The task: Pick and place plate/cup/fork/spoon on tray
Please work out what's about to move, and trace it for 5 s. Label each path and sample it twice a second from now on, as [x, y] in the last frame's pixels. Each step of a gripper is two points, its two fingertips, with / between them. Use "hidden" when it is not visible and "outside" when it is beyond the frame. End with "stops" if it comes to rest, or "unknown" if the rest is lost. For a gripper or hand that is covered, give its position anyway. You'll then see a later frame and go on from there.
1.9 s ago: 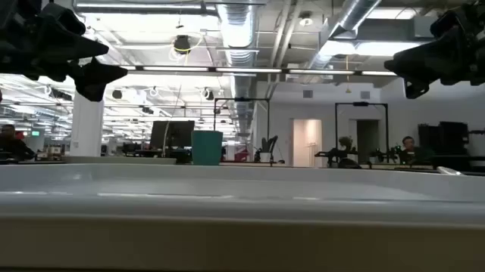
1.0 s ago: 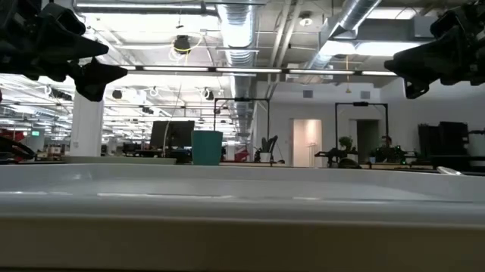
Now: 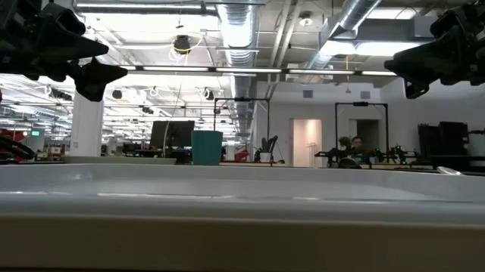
robot's left gripper: [125, 73]/[107, 53] [125, 73]/[107, 53] [125, 73]/[107, 53] [125, 73]/[107, 53] [125, 73]/[107, 53] [129, 71]/[115, 48] [133, 77]/[134, 53] [131, 80]/[135, 57] [132, 80]/[135, 56] [130, 89]/[135, 67] [129, 89]/[135, 68]
robot's right gripper: [394, 60]/[384, 69] [394, 60]/[384, 69] [394, 60]/[384, 69] [395, 57]/[385, 70] [393, 54]/[386, 70] outside [359, 38]/[361, 47] [375, 115]/[379, 114] [341, 147]/[342, 147] [350, 174]/[349, 172] [353, 185]/[353, 185]

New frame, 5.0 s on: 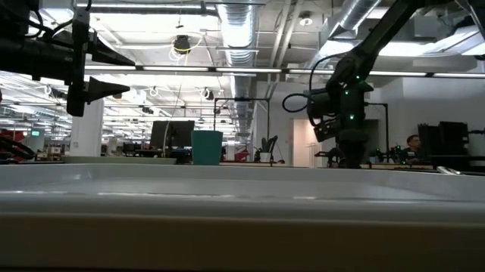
orange-handled fork: hidden [329, 159] [308, 100] hidden hidden hidden hidden hidden hidden hidden hidden
robot's left gripper: [129, 89]/[135, 68] [130, 89]/[135, 67] [135, 68]/[133, 42] [135, 21]/outside outside outside outside outside outside outside outside
robot's right gripper: [353, 185]/[353, 185] [341, 166]/[341, 166] [301, 99]/[302, 100] outside outside outside outside outside outside outside outside

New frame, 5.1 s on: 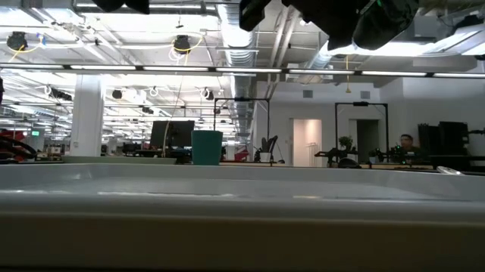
orange-handled fork: hidden hidden hidden hidden hidden [167, 50] [165, 84] [162, 128] [157, 151] [152, 159] [158, 158]
robot's left gripper: outside outside outside outside outside [196, 25]/[196, 25] [207, 76]/[207, 76] [202, 119]/[202, 119] [195, 139]/[195, 138] [189, 153]/[199, 130] [193, 156]/[204, 124]
robot's right gripper: outside outside outside outside [278, 13]/[261, 58] outside/[326, 34] outside/[349, 7] outside/[362, 1] stops

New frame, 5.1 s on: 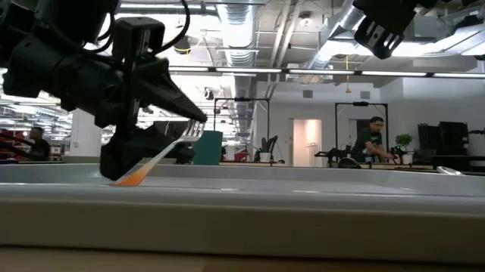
orange-handled fork: [159, 157] [167, 154] [177, 172] [183, 181] [183, 181] [181, 181] [178, 181] stops
robot's left gripper: [196, 152]/[206, 121] [201, 154]/[209, 130] [192, 167]/[198, 155] [191, 166]/[196, 155] [164, 77]/[168, 55] [137, 83]/[144, 67] [137, 84]/[144, 69] [137, 84]/[144, 70] [137, 84]/[144, 71] [120, 102]/[131, 91] [120, 102]/[131, 92]
robot's right gripper: outside outside outside outside/[353, 12] [264, 84]/[267, 100] [216, 139]/[223, 149] [202, 146]/[211, 156] [172, 146]/[182, 156] [187, 123]/[197, 132] [220, 165]/[230, 164] [208, 160]/[218, 161]

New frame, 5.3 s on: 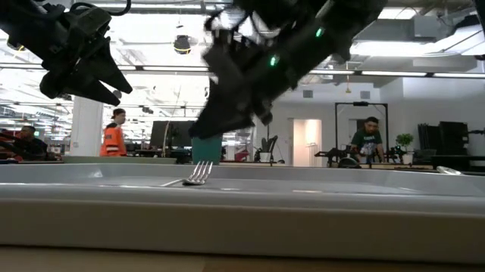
orange-handled fork: [175, 181] [175, 181] [175, 181] [174, 181] [167, 180] stops
robot's left gripper: [120, 102]/[131, 92] [109, 108]/[118, 98] [65, 149]/[67, 148] [67, 146]/[67, 145] [69, 144]/[70, 144] [71, 142]/[72, 142] [74, 140]/[75, 140] [77, 138]/[78, 137] [112, 80]/[113, 79] [147, 67]/[154, 61] [147, 76]/[160, 65]
robot's right gripper: [194, 133]/[205, 138] [190, 150]/[190, 150] [192, 153]/[192, 153] [195, 181]/[196, 181] [184, 178]/[185, 178] [169, 161]/[170, 161] [212, 143]/[212, 143] [212, 156]/[212, 156] [227, 82]/[227, 83] [366, 106]/[370, 107] [481, 170]/outside

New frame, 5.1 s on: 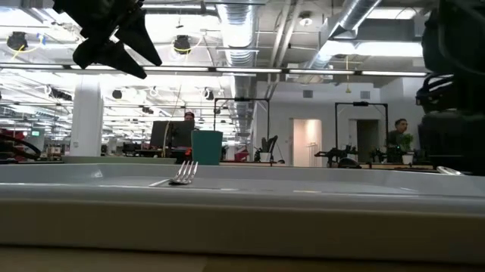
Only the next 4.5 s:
orange-handled spoon: [464, 173] [457, 170] [450, 166] [417, 141] [346, 84] [320, 71] [302, 64] [284, 66] [270, 80] [270, 75]
robot's left gripper: [147, 76]/[160, 65] [147, 76]/[160, 66] [148, 76]/[160, 65] [175, 60]/[187, 41] [218, 62]/[228, 37] [227, 65]/[237, 40] [229, 65]/[237, 43] [226, 69]/[234, 49] [223, 74]/[233, 54] [224, 76]/[233, 56]
robot's right gripper: [481, 174]/outside [483, 191]/outside [483, 186]/outside [427, 147]/[428, 147] [341, 79]/[341, 79] [321, 75]/[321, 75] [306, 66]/[306, 66] [289, 67]/[289, 67] [277, 80]/[277, 80] [275, 74]/[275, 74]

